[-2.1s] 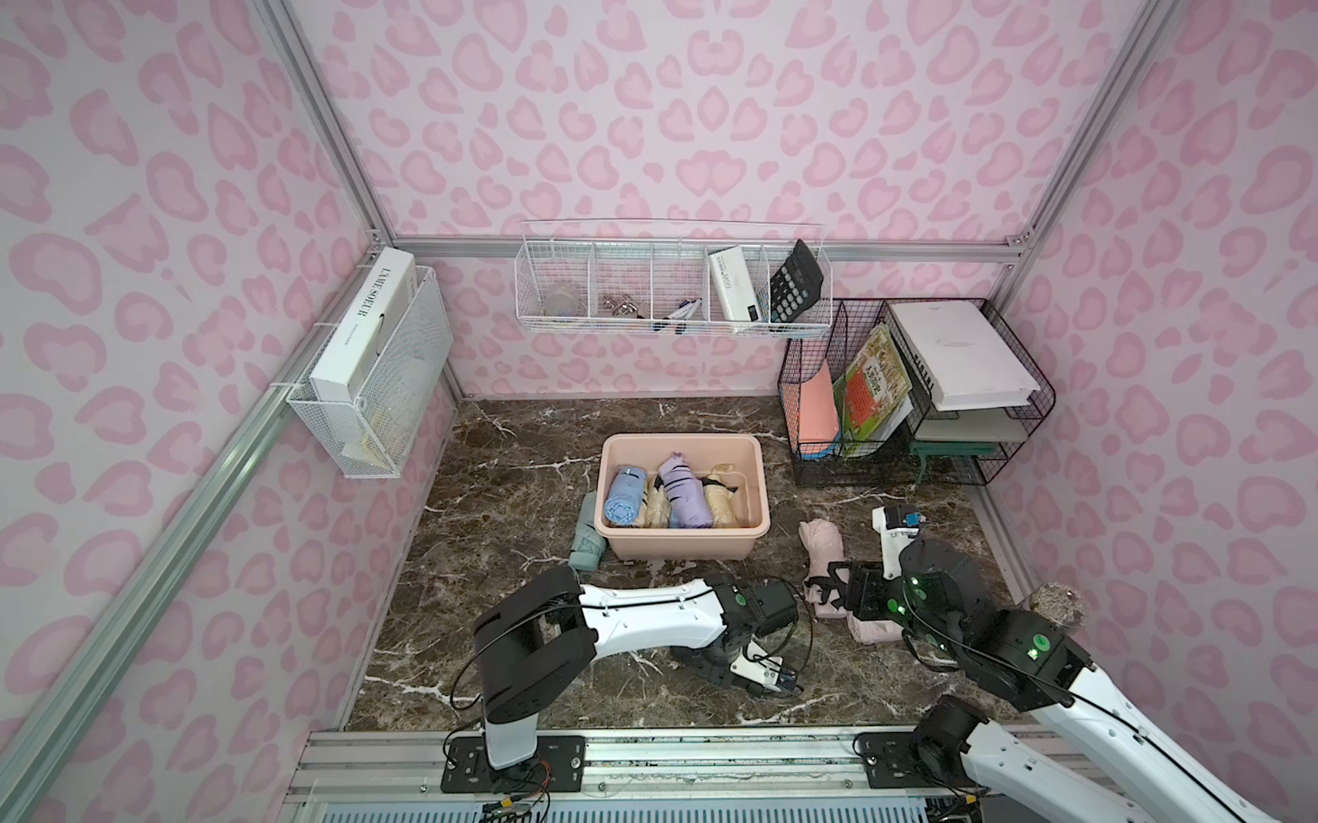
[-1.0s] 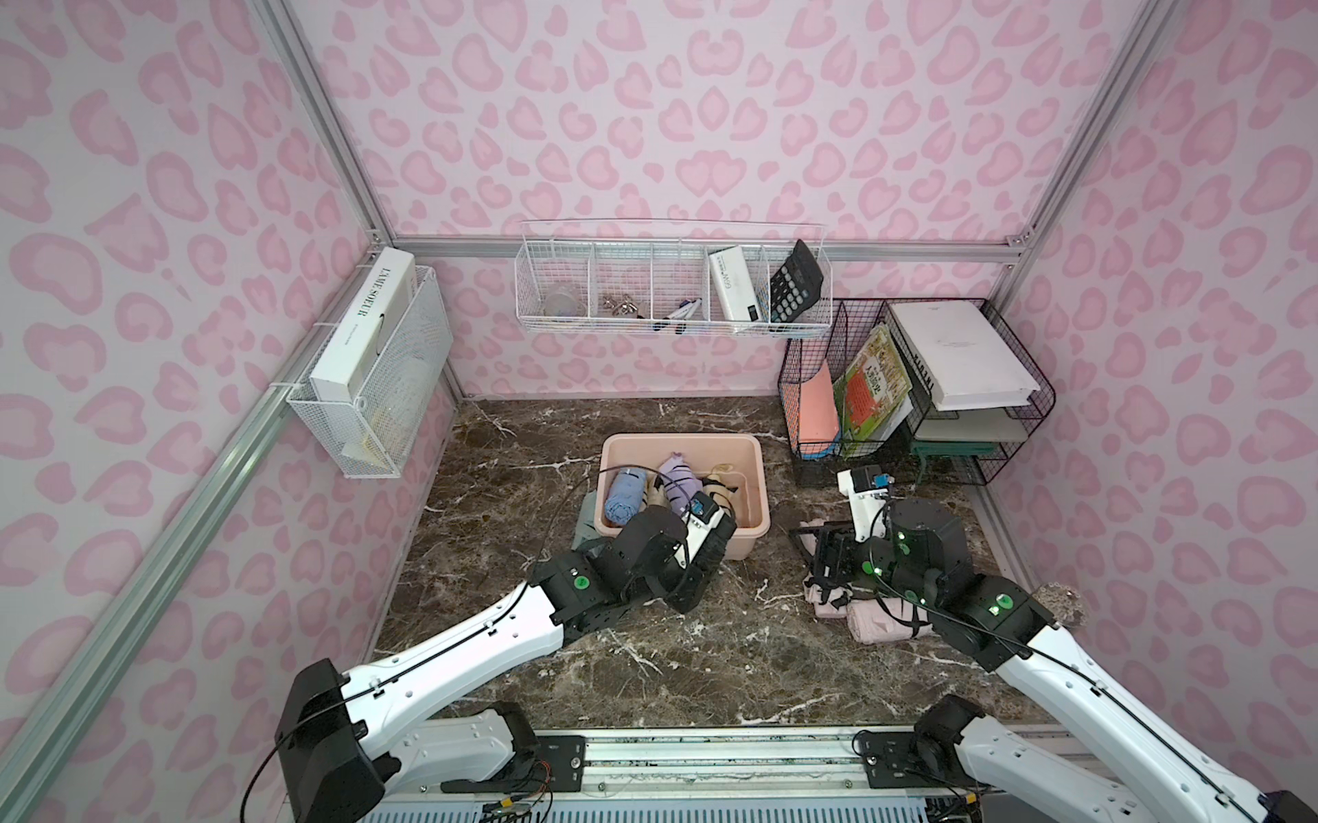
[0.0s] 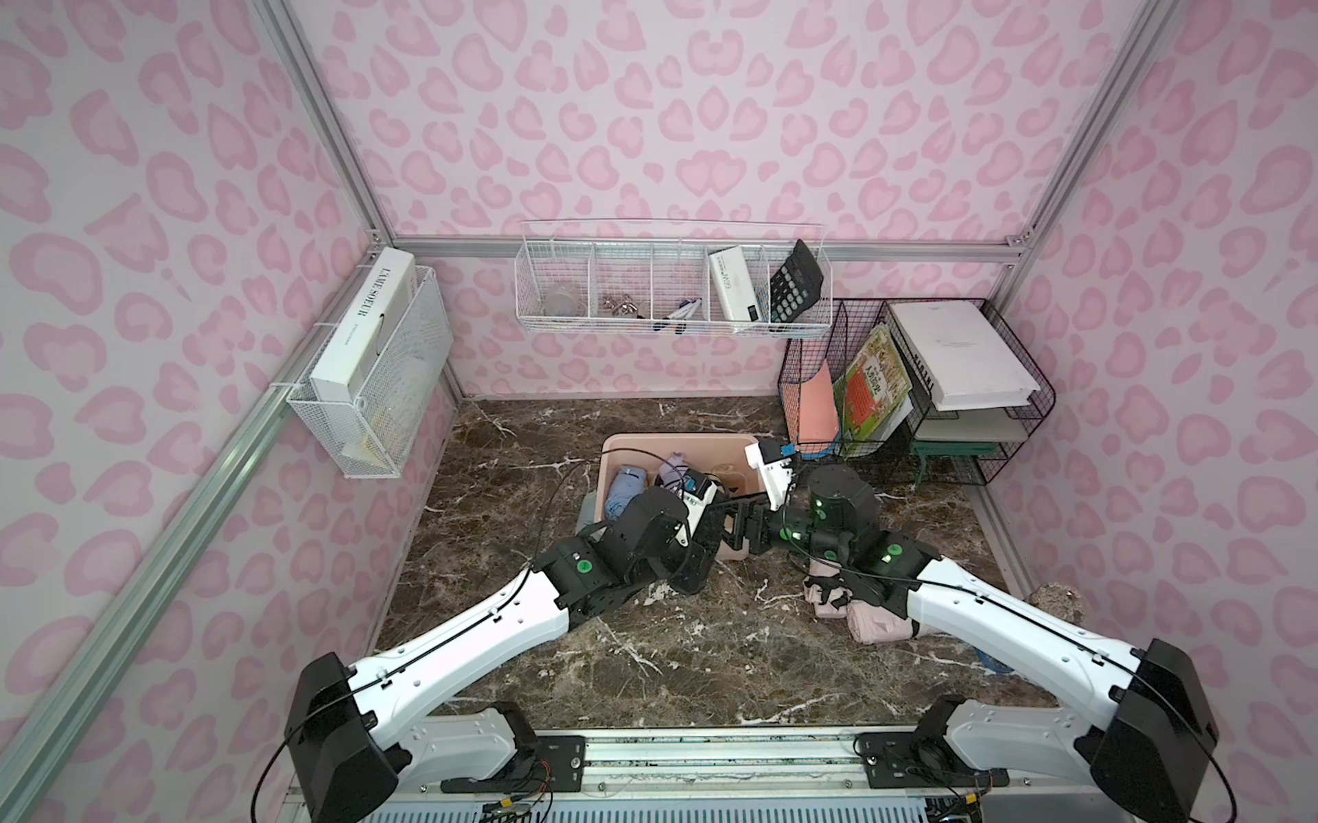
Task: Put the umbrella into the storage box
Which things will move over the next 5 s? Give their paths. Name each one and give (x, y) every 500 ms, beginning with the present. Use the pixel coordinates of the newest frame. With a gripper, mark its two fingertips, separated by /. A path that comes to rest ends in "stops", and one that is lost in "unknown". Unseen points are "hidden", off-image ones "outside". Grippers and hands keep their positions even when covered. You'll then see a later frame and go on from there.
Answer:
black folded umbrella: (700, 543) (696, 541) (703, 506) (697, 471) (676, 473) (657, 492) (657, 494) (657, 494) (661, 491) (666, 486) (670, 482)
robot's left gripper: (698, 535)/(717, 546) (690, 535)/(709, 545) (658, 521)/(702, 546) (576, 488)/(621, 486) (574, 499)/(613, 490) (575, 503)/(613, 493) (552, 521)/(590, 507) (559, 545)/(596, 532) (573, 525)/(608, 516) (581, 531)/(612, 527) (579, 540)/(600, 534)
robot's right gripper: (699, 513)/(718, 506) (692, 510)/(698, 508) (700, 486)/(707, 486) (704, 435)/(710, 435) (659, 454)/(665, 455) (647, 468)/(665, 467) (668, 439)/(695, 426) (731, 420)/(780, 404) (747, 425)/(793, 414) (756, 427)/(801, 418) (755, 433)/(796, 425)

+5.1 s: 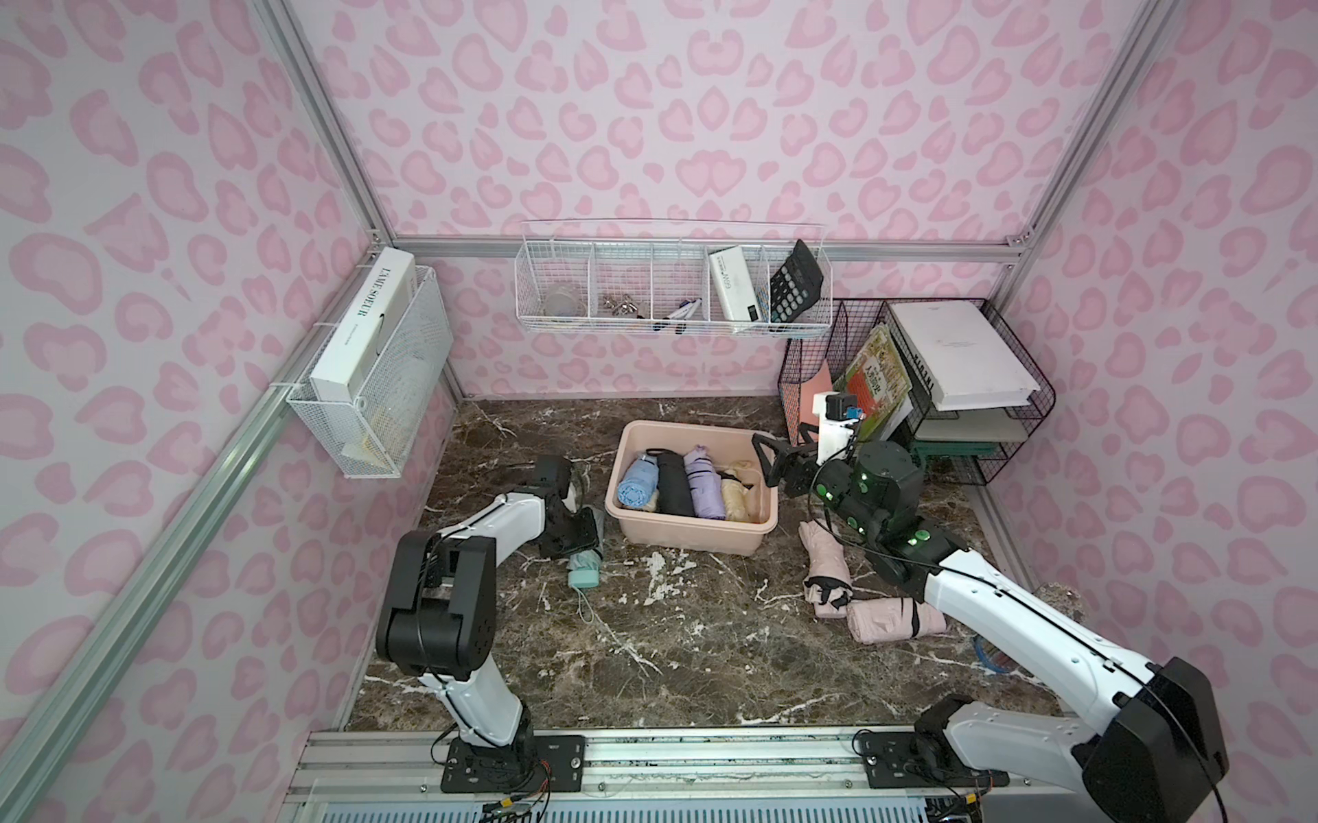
mint green folded umbrella: (585, 551) (618, 586) (652, 620) (681, 631) (696, 628) stops
robot's left gripper: (577, 550)/(597, 543) (594, 601)/(616, 597) (634, 625)/(655, 631) (673, 620)/(698, 640) (661, 571)/(696, 592) (568, 551)/(610, 545) (519, 577)/(560, 559) (497, 587)/(538, 565) stops
robot's right gripper: (754, 437)/(794, 428) (735, 471)/(773, 459) (749, 497)/(787, 487) (776, 500)/(819, 490) (762, 527)/(803, 487) (719, 629)/(711, 565) (703, 656)/(683, 598) (691, 653)/(672, 602) (698, 657)/(680, 616) (697, 650)/(687, 625) (693, 642)/(689, 629)

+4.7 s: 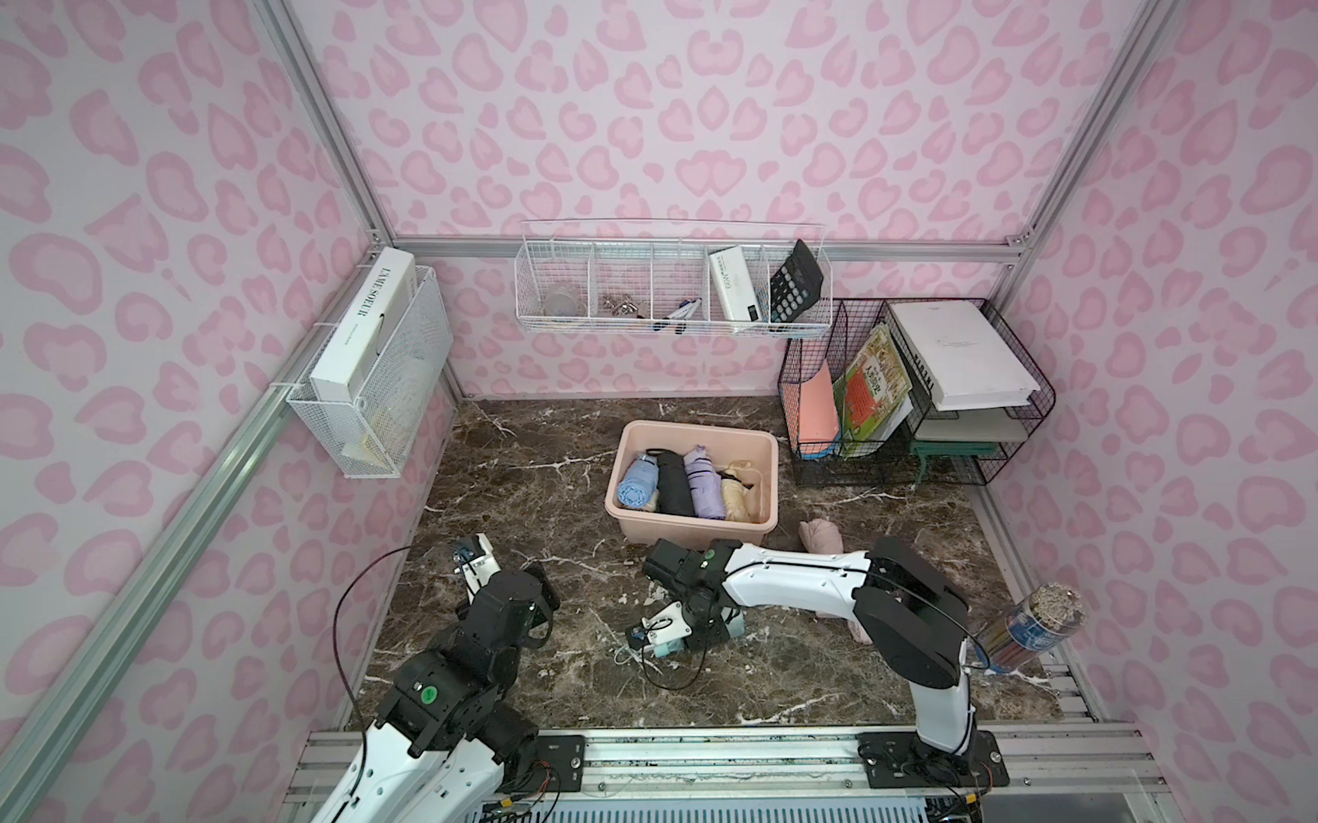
black folded umbrella: (671, 481) (671, 481) (671, 481) (671, 481) (671, 481) (671, 481) (671, 481) (671, 482) (668, 486) (656, 507) (645, 530)
mint green folded umbrella: (696, 628) (698, 628) (693, 596) (697, 531) (717, 491) (735, 470) (736, 488) (737, 490) (734, 493) (725, 514) (716, 533)
peach plastic storage box: (692, 488) (692, 488) (692, 488) (692, 488) (692, 488) (692, 488) (692, 488) (691, 488) (689, 491) (677, 510) (666, 530)
robot's left gripper: (498, 586)/(541, 566) (503, 577)/(547, 558) (511, 564)/(555, 546) (542, 530)/(584, 513) (576, 501)/(614, 488) (591, 483)/(626, 472) (607, 472)/(639, 468) (612, 467)/(642, 465) (618, 468)/(627, 468) (597, 494)/(603, 495) (581, 530)/(587, 529)
robot's right gripper: (694, 647)/(687, 629) (696, 645)/(692, 629) (685, 622)/(683, 604) (684, 539)/(692, 525) (693, 458)/(707, 456) (724, 449)/(738, 450) (730, 472)/(745, 473) (715, 457)/(749, 459) (740, 452)/(773, 454) (797, 503)/(835, 507) (815, 548)/(857, 553)

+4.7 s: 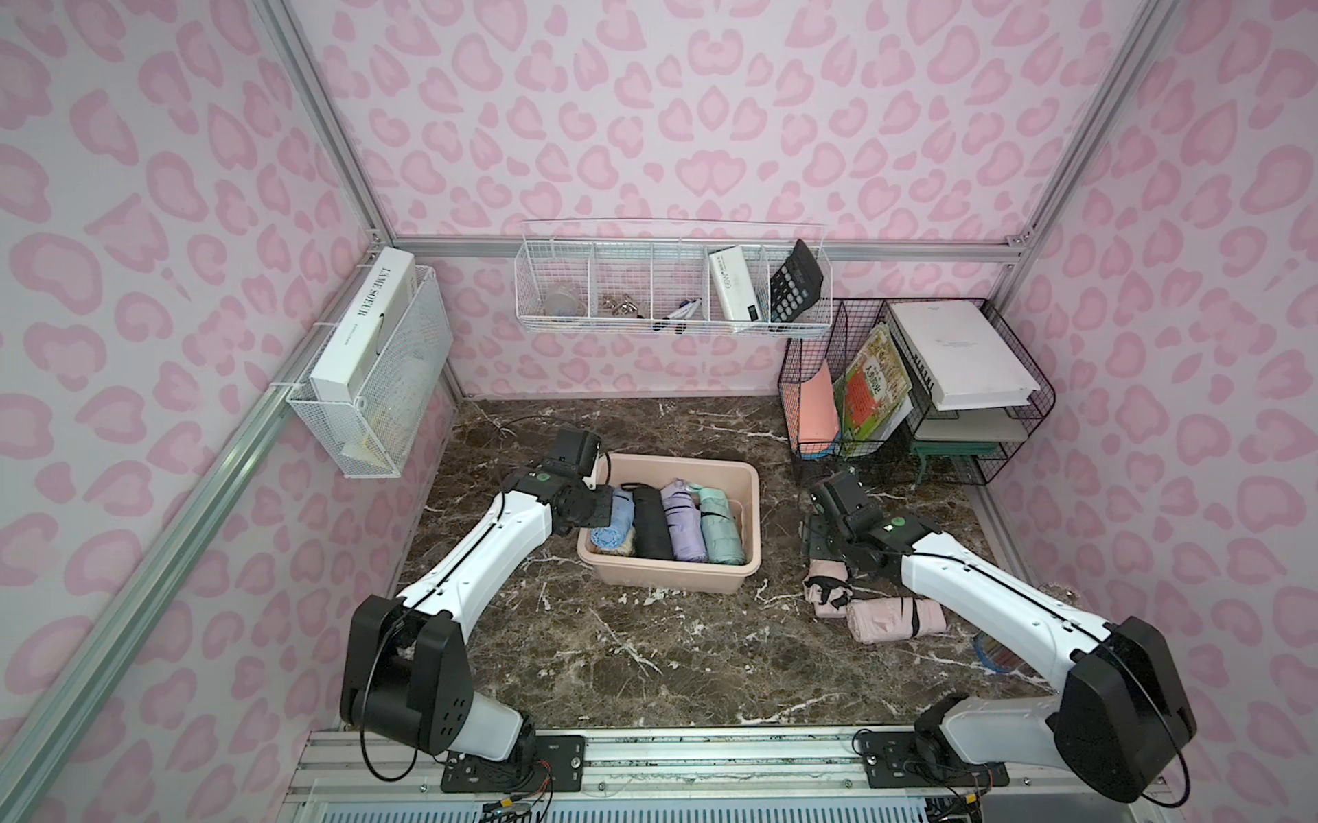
black folded umbrella: (649, 521) (642, 536) stops
pink umbrella with black trim: (826, 568) (826, 568) (825, 568) (822, 568) (807, 538) (793, 508) (754, 500) (700, 508) stops
robot's left gripper: (590, 508)/(597, 508) (578, 537)/(585, 536) (550, 524)/(589, 519) (537, 514)/(576, 507) (541, 514)/(579, 506) (582, 488)/(616, 483) (670, 477)/(700, 485) (676, 489)/(699, 494) (672, 490)/(696, 490) (670, 491)/(699, 487) (682, 484)/(690, 482)
robot's right gripper: (810, 532)/(851, 537) (810, 551)/(851, 555) (807, 568)/(846, 571) (807, 574)/(835, 576) (813, 566)/(829, 567) (799, 521)/(815, 519) (730, 511)/(744, 498) (699, 523)/(710, 506) (693, 524)/(704, 508) (692, 534)/(702, 518) (686, 536)/(703, 506)

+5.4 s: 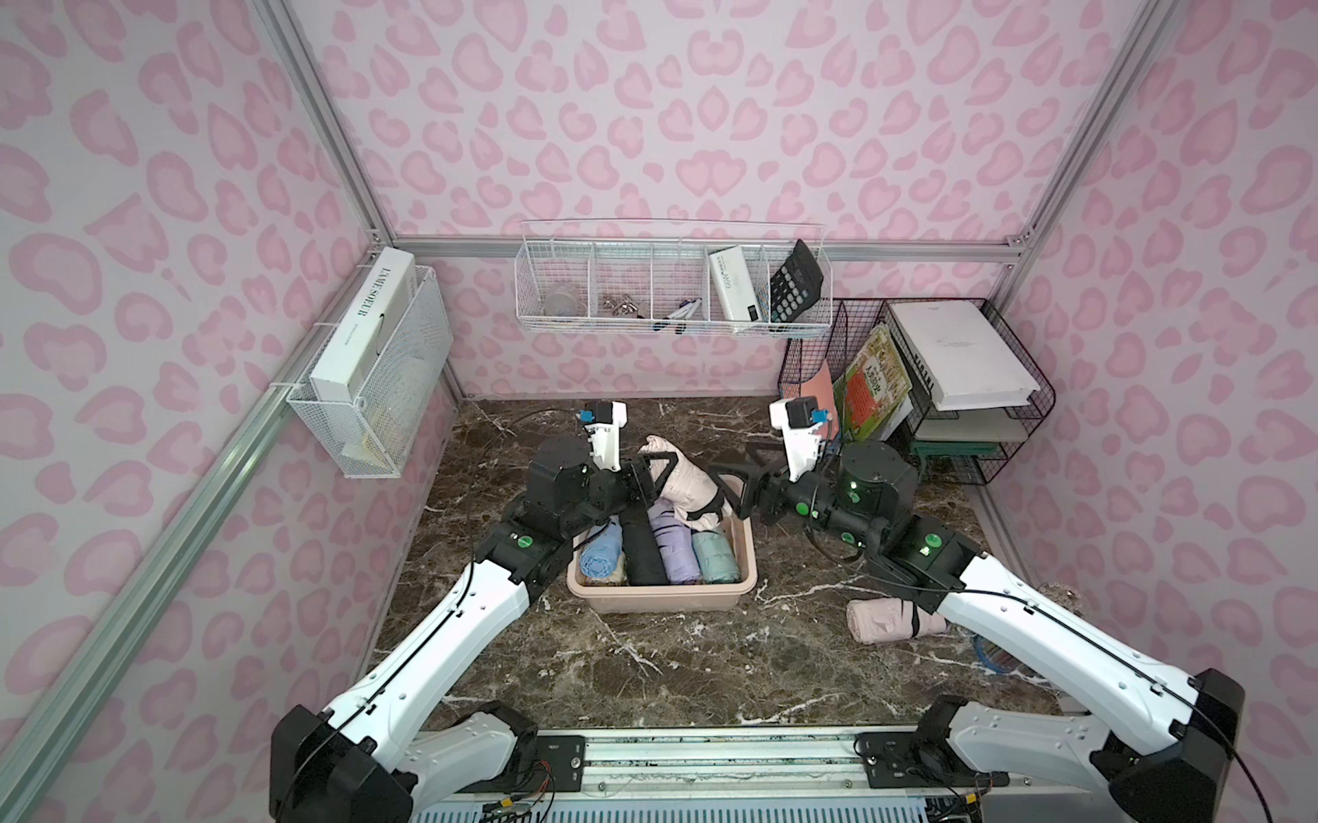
pink umbrella with black trim: (684, 484) (695, 458) (706, 432) (717, 428) (728, 425) (730, 433) (691, 489) (649, 528) (639, 536) stops
robot's left gripper: (665, 458)/(676, 457) (673, 425)/(686, 432) (686, 416)/(699, 427) (685, 428)/(698, 442) (664, 430)/(699, 468) (604, 460)/(657, 499) (552, 515)/(609, 510) (529, 544)/(584, 525) (532, 541)/(588, 524) (532, 525)/(589, 509) (541, 516)/(597, 501)
robot's right gripper: (707, 469)/(741, 451) (722, 433)/(717, 475) (707, 411)/(685, 458) (700, 407)/(684, 437) (693, 410)/(685, 427) (726, 401)/(729, 415) (676, 477)/(691, 482) (622, 525)/(642, 526) (615, 513)/(653, 512) (732, 491)/(775, 496) (862, 572)/(906, 601)

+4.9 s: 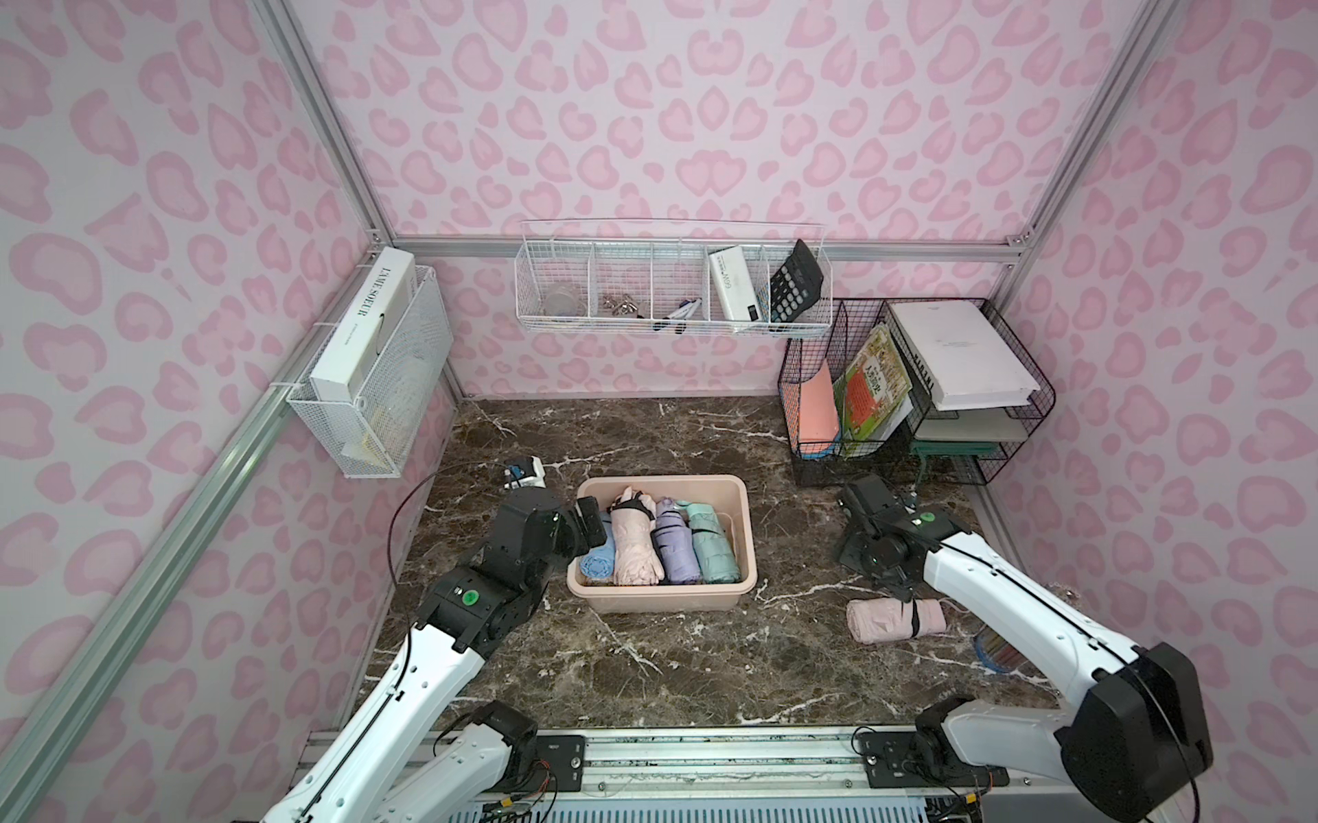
pink umbrella with black band: (896, 619) (896, 619) (896, 619) (896, 619) (898, 622) (900, 607) (877, 556) (797, 502) (698, 492) (673, 531) (675, 525)
robot's left gripper: (540, 518)/(595, 502) (543, 512)/(599, 497) (543, 509)/(597, 495) (545, 514)/(594, 501) (549, 509)/(596, 497) (544, 512)/(591, 498) (527, 529)/(576, 513) (532, 552)/(578, 537) (554, 553)/(585, 545) (573, 552)/(586, 548) (588, 547)/(596, 545)
robot's right gripper: (847, 554)/(891, 579) (879, 595)/(916, 640) (879, 592)/(909, 644) (876, 601)/(903, 645) (889, 622)/(901, 642) (891, 604)/(900, 622) (879, 535)/(891, 551) (776, 476)/(793, 484) (684, 493)/(701, 494) (655, 532)/(678, 530) (684, 492)/(715, 492)

